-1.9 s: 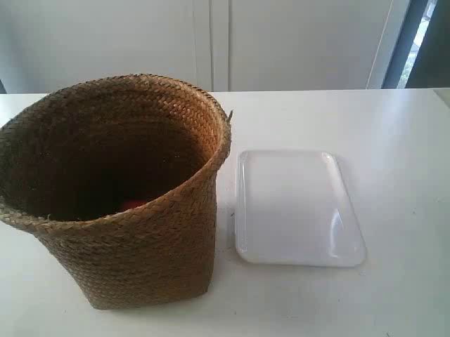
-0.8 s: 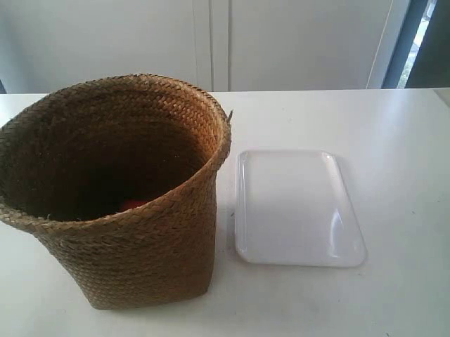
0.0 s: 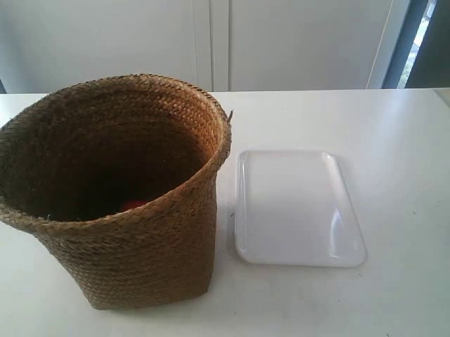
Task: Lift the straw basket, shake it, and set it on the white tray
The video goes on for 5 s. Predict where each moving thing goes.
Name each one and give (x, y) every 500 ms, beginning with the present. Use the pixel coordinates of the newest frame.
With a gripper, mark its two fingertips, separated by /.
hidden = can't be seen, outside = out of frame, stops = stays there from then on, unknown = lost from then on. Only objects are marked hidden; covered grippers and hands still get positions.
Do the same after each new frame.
woven straw basket: (117, 187) (117, 187) (117, 187) (117, 187) (117, 187) (117, 187) (117, 187) (120, 183) (131, 119) (139, 134) (138, 140)
red cylinders: (137, 228) (137, 228) (137, 228) (137, 228) (137, 228) (137, 228) (137, 228) hidden (167, 166) (167, 185) (168, 185)
robot's left gripper: outside outside (11, 62)/(14, 62) outside outside/(14, 82) outside/(35, 112) outside/(52, 149) (33, 167)/(60, 160) (53, 73)/(66, 70) (33, 106)/(47, 105) (26, 94)/(40, 92)
robot's right gripper: outside outside (335, 27)/(335, 27) (258, 81)/(259, 81) (213, 108)/(243, 106) (190, 118)/(240, 118) (185, 139)/(232, 140) (192, 141)/(211, 143) (219, 66)/(227, 65) (253, 121)/(261, 120) (236, 117)/(244, 115)

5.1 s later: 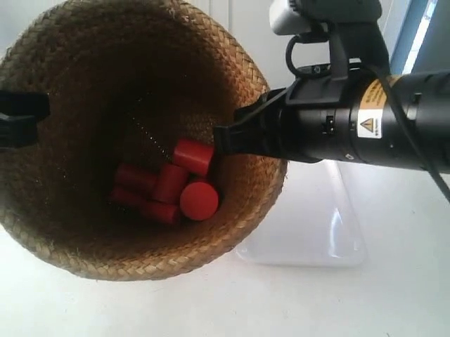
woven straw basket: (137, 139) (130, 130) (139, 143) (143, 134) (140, 121) (141, 134) (151, 159) (146, 132) (141, 150) (134, 151) (136, 164)
red cylinders: (168, 183) (157, 182) (169, 173) (183, 184) (179, 164) (181, 170) (186, 208) (184, 176) (184, 196) (178, 209) (172, 214)
robot's left gripper: (31, 101)/(45, 100) (41, 119)/(54, 118) (46, 112)/(60, 113) (28, 47)/(43, 48) (59, 71)/(73, 73) (69, 119)/(82, 120) (52, 103)/(66, 105) (38, 77)/(53, 81) (39, 77)/(54, 79) (47, 115)/(61, 117) (44, 107)/(58, 110)
robot's right gripper: (235, 122)/(243, 120) (233, 138)/(240, 136) (234, 118)/(242, 116) (240, 60)/(249, 57) (226, 103)/(234, 100) (230, 141)/(237, 139) (249, 120)/(257, 118) (245, 96)/(253, 95) (235, 107)/(243, 105) (233, 125)/(241, 123) (237, 117)/(244, 115)

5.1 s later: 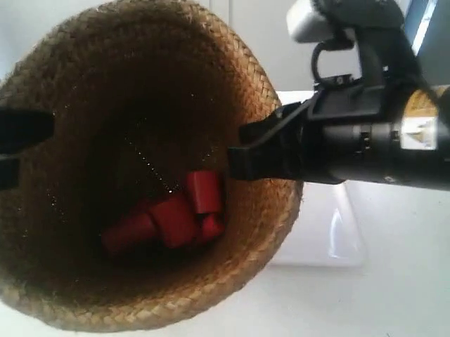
woven straw basket: (136, 167) (138, 164) (137, 166) (136, 168) (135, 170) (143, 133) (142, 161) (136, 193) (132, 155) (136, 173) (140, 180)
red cylinders: (170, 215) (174, 218) (172, 218) (169, 217) (167, 216) (174, 177) (176, 208) (174, 230) (167, 216) (167, 234) (172, 235)
robot's left gripper: (40, 115)/(54, 118) (45, 113)/(58, 117) (42, 80)/(57, 84) (56, 114)/(70, 115) (44, 117)/(58, 118) (40, 88)/(53, 89) (62, 119)/(76, 120) (73, 142)/(86, 144) (59, 104)/(72, 106) (58, 115)/(72, 117) (42, 84)/(57, 87)
robot's right gripper: (240, 136)/(248, 134) (233, 122)/(241, 120) (221, 96)/(229, 94) (229, 128)/(237, 126) (233, 140)/(240, 138) (240, 104)/(247, 102) (229, 139)/(236, 137) (217, 164)/(225, 162) (233, 131)/(241, 129) (218, 132)/(226, 130) (225, 107)/(233, 105)

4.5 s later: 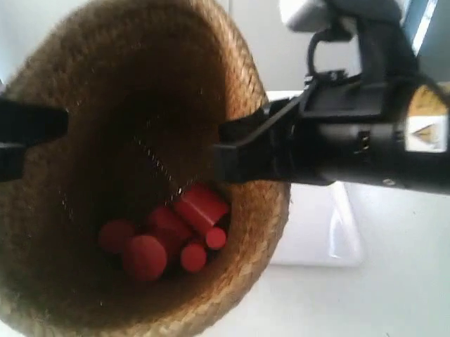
woven straw basket: (136, 173) (140, 180) (143, 187) (146, 188) (147, 163) (148, 139) (199, 128) (250, 118) (283, 118) (304, 126) (305, 134)
red cylinders: (167, 234) (172, 235) (177, 237) (181, 234) (177, 215) (173, 197) hidden hidden hidden hidden hidden
robot's left gripper: (58, 115)/(72, 117) (42, 84)/(57, 87) (64, 117)/(78, 119) (61, 137)/(74, 138) (44, 106)/(58, 108) (49, 71)/(63, 71) (96, 71)/(112, 70) (162, 66)/(176, 64) (213, 80)/(227, 79) (222, 94)/(235, 94) (223, 107)/(236, 106)
robot's right gripper: (218, 132)/(226, 130) (225, 107)/(233, 105) (233, 137)/(241, 136) (231, 161)/(238, 159) (240, 124)/(248, 122) (246, 117)/(254, 116) (339, 78)/(348, 77) (365, 66)/(374, 65) (388, 68)/(396, 67) (390, 86)/(398, 85) (384, 100)/(391, 99)

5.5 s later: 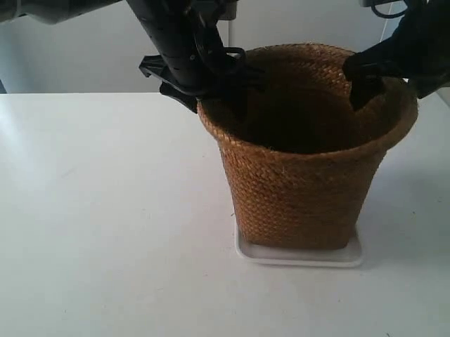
robot's left gripper: (205, 108)/(254, 108) (168, 69)/(223, 76) (149, 48)/(162, 52) (131, 63)/(134, 65) (94, 75)/(97, 76) (15, 76)/(19, 77) outside outside outside outside outside
robot's right gripper: (355, 107)/(414, 95) (383, 40)/outside (438, 1)/outside outside outside (448, 145)/(449, 145) (447, 153)/(447, 153) stops

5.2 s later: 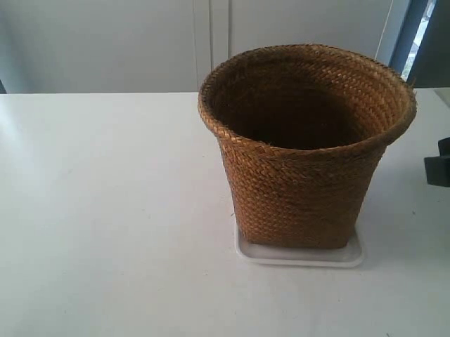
robot's right gripper: (448, 151)/(448, 151) (448, 151)/(448, 151) (448, 151)/(448, 151) outside outside outside outside stops

